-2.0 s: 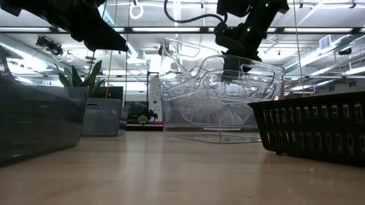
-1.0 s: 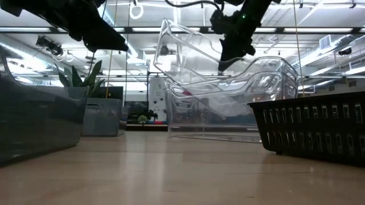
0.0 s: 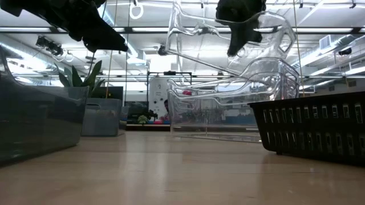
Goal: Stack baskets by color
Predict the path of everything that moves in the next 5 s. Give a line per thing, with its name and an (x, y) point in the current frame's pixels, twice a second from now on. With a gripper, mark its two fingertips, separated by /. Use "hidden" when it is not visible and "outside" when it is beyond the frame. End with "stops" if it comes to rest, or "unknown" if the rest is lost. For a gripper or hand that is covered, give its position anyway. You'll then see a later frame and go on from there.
clear plastic bin: (231, 44) (238, 46) (240, 58) (238, 70) (236, 86) (236, 86) (236, 86) (236, 86) (232, 87) (222, 91) (212, 94)
clear plastic bin: (234, 99) (234, 99) (235, 99) (236, 99) (236, 99) (236, 99) (236, 99) (236, 99) (232, 99) (222, 101) (211, 104)
clear plastic bin: (234, 111) (234, 111) (235, 111) (236, 111) (236, 111) (236, 111) (236, 111) (236, 111) (232, 112) (222, 113) (211, 114)
robot's left gripper: (126, 48)/(125, 43) (126, 48)/(125, 42) (126, 49)/(124, 43) (124, 53)/(122, 47) (123, 54)/(122, 48) (111, 65)/(108, 59) (111, 65)/(108, 59) (111, 64)/(109, 59) (111, 65)/(108, 60) (111, 65)/(108, 59) (106, 72)/(103, 67)
robot's right gripper: (230, 54)/(231, 54) (240, 58)/(240, 58) (241, 70)/(242, 71) (238, 82)/(239, 82) (235, 81)/(238, 84) (236, 68)/(237, 72) (228, 46)/(226, 52) (206, 64)/(205, 65) (193, 100)/(194, 98) (186, 96)/(188, 94) (189, 73)/(191, 73)

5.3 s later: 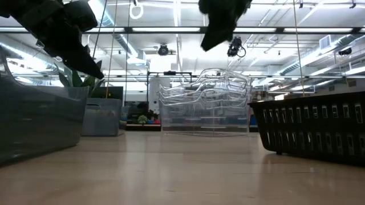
gray translucent bin: (33, 116) (33, 116) (33, 116) (33, 116) (34, 116) (33, 115) (30, 112) (54, 36) (83, 52) (89, 72) (88, 85)
robot's left gripper: (102, 76)/(99, 71) (67, 69)/(55, 61) (58, 79)/(47, 74) (57, 95)/(46, 93) (56, 112)/(45, 111) (52, 126)/(43, 126) (48, 118)/(48, 118) (93, 62)/(93, 62) (106, 71)/(106, 71) (104, 76)/(104, 76) (99, 82)/(99, 82)
robot's right gripper: (201, 47)/(203, 51) (209, 40)/(209, 43) (209, 28)/(210, 30) (209, 5)/(210, 8) outside outside outside outside outside outside/(211, 2) (208, 4)/(209, 8)

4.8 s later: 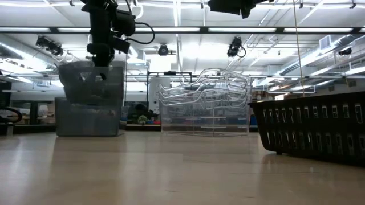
gray translucent bin: (92, 83) (81, 89) (79, 107) (79, 107) (80, 107) (81, 107) (73, 93) (73, 98) (74, 105) stops
gray translucent bin: (91, 117) (83, 117) (79, 116) (80, 116) (80, 116) (81, 116) (74, 116) stops
robot's left gripper: (103, 78)/(103, 78) (98, 84)/(98, 84) (103, 83)/(101, 83) (105, 83)/(102, 83) (105, 90)/(103, 91) (103, 91)/(102, 91) (98, 91)/(98, 91) (96, 101)/(96, 101) (99, 97)/(94, 97) (74, 77)/(69, 73) (33, 65)/(24, 61)
robot's right gripper: (208, 4)/(209, 8) (208, 4)/(209, 7) (208, 4)/(209, 7) (208, 4)/(209, 7) (208, 4)/(209, 8) (208, 4)/(209, 7) (208, 3)/(209, 7) (208, 3)/(209, 7) (208, 3)/(209, 7) outside outside

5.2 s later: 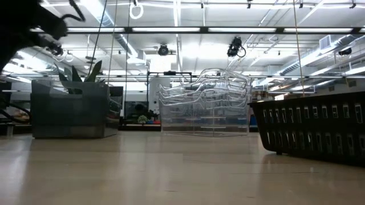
gray translucent bin: hidden hidden hidden hidden hidden hidden hidden (47, 21) (79, 44) (81, 58) (75, 60)
robot's left gripper: outside outside outside outside outside outside outside (70, 47)/(70, 47) (98, 60)/(98, 60) (95, 67)/(95, 67) (98, 76)/(98, 76)

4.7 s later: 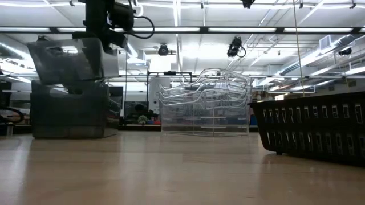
gray translucent bin: (75, 106) (75, 106) (69, 105) stops
gray translucent bin: (75, 116) (75, 116) (68, 115) stops
gray translucent bin: (74, 61) (75, 59) (68, 74) (66, 91) stops
robot's left gripper: (96, 73)/(96, 73) (98, 76)/(98, 76) (89, 83)/(89, 83) (93, 84)/(89, 83) (116, 55)/(116, 52) (132, 53)/(130, 49) (125, 49)/(122, 44) (117, 29)/(114, 23) (115, 27)/(112, 19) stops
robot's right gripper: outside outside outside outside outside outside/(203, 3) (204, 15)/(199, 23) (246, 34)/(229, 48) (307, 67)/(284, 75) (321, 97)/(303, 98) (323, 90)/(316, 93)

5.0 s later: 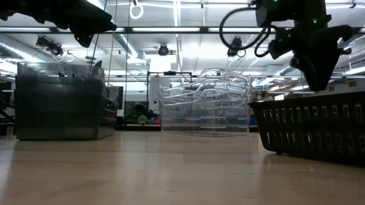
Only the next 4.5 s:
black slotted basket: (317, 128) (317, 128) (317, 128) (317, 128) (317, 128) (317, 128) (317, 128) (316, 128) (307, 115) (285, 58)
robot's left gripper: (115, 27)/(112, 20) (114, 24)/(110, 17) (98, 30)/(93, 23) (88, 40)/(83, 33) (85, 39)/(79, 33) stops
robot's right gripper: (323, 90)/(316, 93) (323, 102)/(316, 103) (319, 100)/(307, 103) (309, 69)/(288, 77) (288, 83)/(263, 87) (275, 86)/(252, 89) (283, 115)/(260, 114) (292, 134)/(268, 133) (272, 133)/(271, 133) (249, 62)/(249, 62)

